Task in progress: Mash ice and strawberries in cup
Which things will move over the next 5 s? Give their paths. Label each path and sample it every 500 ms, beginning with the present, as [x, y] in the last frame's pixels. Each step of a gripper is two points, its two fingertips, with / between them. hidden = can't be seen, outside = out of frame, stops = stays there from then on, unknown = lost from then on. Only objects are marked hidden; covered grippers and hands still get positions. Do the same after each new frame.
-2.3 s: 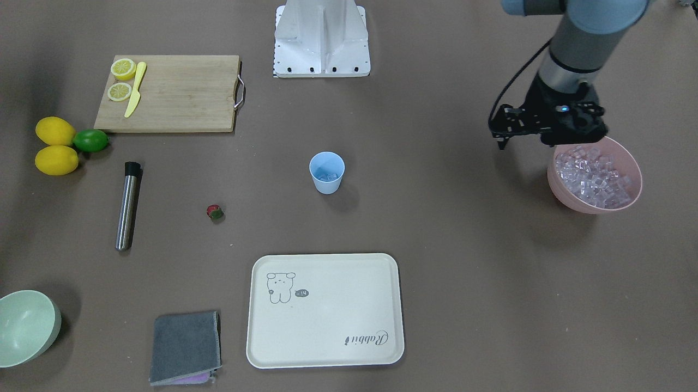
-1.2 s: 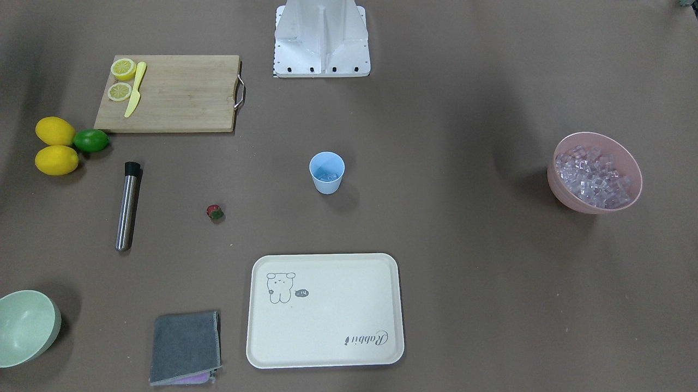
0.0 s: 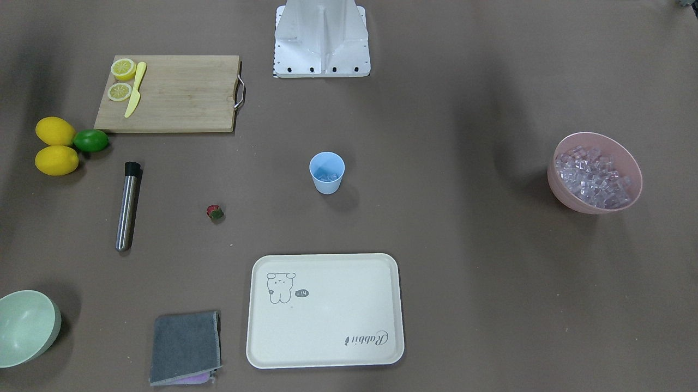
red strawberry: [215, 212] [215, 212] [215, 212] [215, 212] [215, 212] [215, 212] [224, 211] [246, 206] [283, 188] [320, 169] [333, 167]
robot's right gripper: outside [5, 164]/outside [133, 180]/[87, 193] [201, 197]/[160, 208] [225, 206]/[186, 214] [230, 206]/[196, 211] [226, 206]/[215, 208] [254, 202]/[242, 205] [308, 180]/[297, 185] [336, 159]/[325, 164] [340, 155]/[323, 164]

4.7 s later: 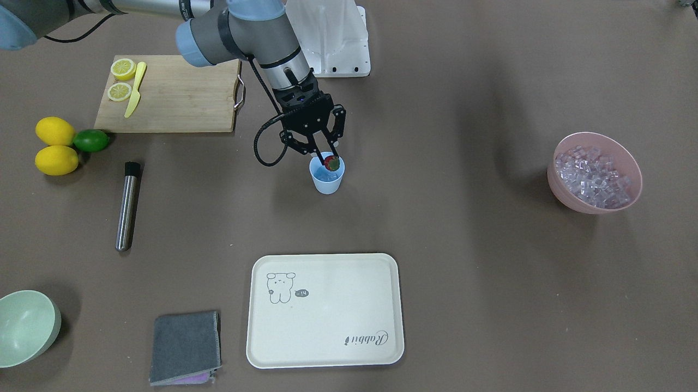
robot's right gripper: [337, 157]/[326, 163] [344, 151]/[317, 164] [338, 145]/[301, 162] [279, 161]/[236, 169] [181, 181]/[134, 188] [139, 188]/[92, 191] [128, 212]/[82, 214] [133, 224]/[89, 224] [142, 221]/[106, 221] [143, 219]/[121, 220] [142, 218]/[120, 219]

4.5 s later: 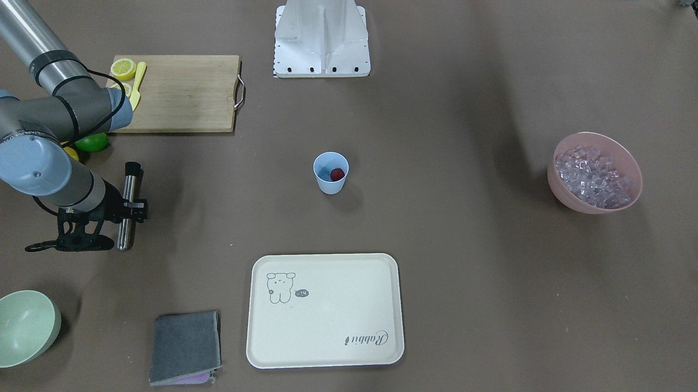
steel muddler with black tip: [129, 206] [130, 206] [130, 206] [138, 205] [155, 200] [194, 182] [234, 164] [273, 151] [311, 146] [340, 144] [338, 150]
robot's right gripper: [143, 219]/[121, 220] [142, 218]/[120, 219] [140, 218]/[120, 219] [143, 218]/[131, 219] [161, 213]/[148, 215] [199, 194]/[186, 200] [242, 169]/[230, 178] [293, 144]/[284, 155] [339, 131]/[332, 144] [351, 137]/[346, 149] [351, 138]/[346, 150]

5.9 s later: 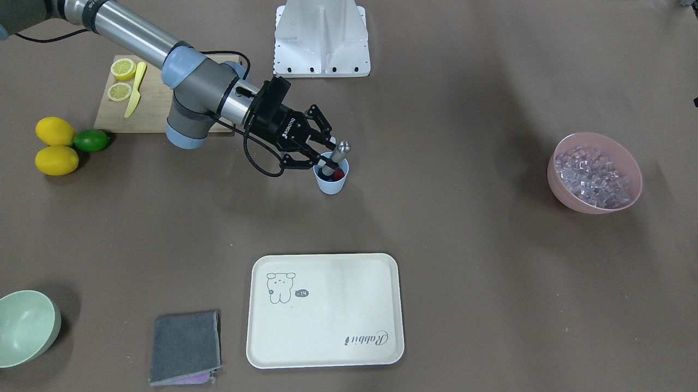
steel muddler with black tip: [335, 160] [345, 142] [343, 147] [339, 154] [324, 161] [303, 167] [244, 171] [174, 174] [125, 180] [119, 194] [115, 206]
robot's left gripper: outside/[697, 104] outside/[697, 104] outside/[697, 104] outside/[697, 104] outside/[697, 104] outside/[697, 104] outside outside outside stops
robot's right gripper: [345, 156]/[339, 167] [356, 136]/[350, 148] [348, 148]/[342, 160] [345, 159]/[339, 171] [354, 139]/[348, 151] [327, 168]/[318, 180] [269, 187]/[257, 195] [173, 191]/[160, 195] [132, 189]/[119, 191] [123, 214]/[110, 216] [121, 220]/[109, 221]

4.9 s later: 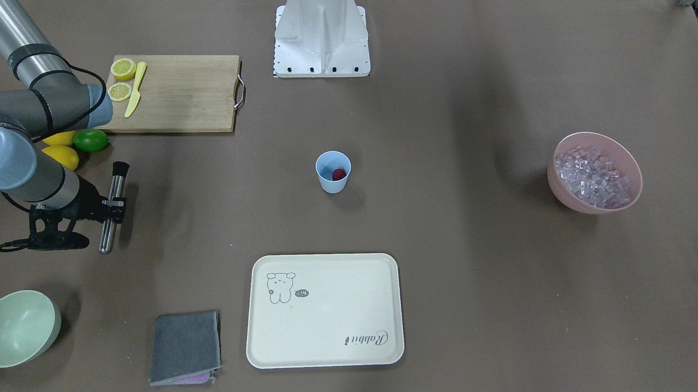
steel muddler with black tip: [113, 207] [124, 204] [131, 202] [136, 201] stops
robot's right gripper: [121, 220]/[108, 221] [130, 217]/[118, 218] [141, 212]/[129, 213] [144, 211]/[132, 212] [150, 211]/[126, 213] [154, 212]/[113, 215] [117, 222]/[73, 226] [20, 203]/outside outside outside outside

